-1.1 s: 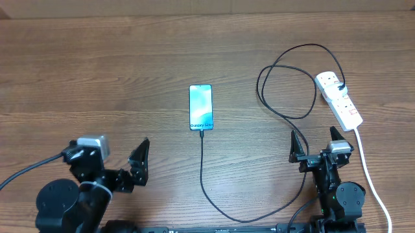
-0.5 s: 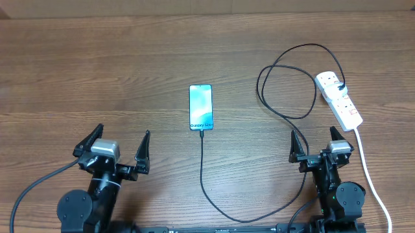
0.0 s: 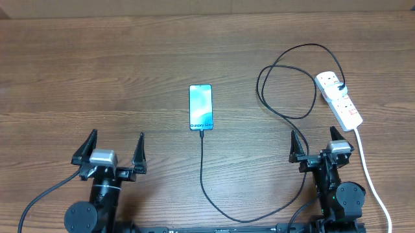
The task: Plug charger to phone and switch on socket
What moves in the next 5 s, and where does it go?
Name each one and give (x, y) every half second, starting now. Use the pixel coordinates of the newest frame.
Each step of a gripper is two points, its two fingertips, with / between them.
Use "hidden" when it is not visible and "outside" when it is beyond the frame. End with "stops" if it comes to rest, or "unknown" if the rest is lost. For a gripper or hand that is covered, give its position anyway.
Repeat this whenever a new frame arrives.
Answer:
robot's left gripper: (97, 131)/(138, 134) (91, 130)/(132, 131) (91, 129)/(131, 128) (90, 135)/(127, 129) (95, 141)/(130, 135) stops

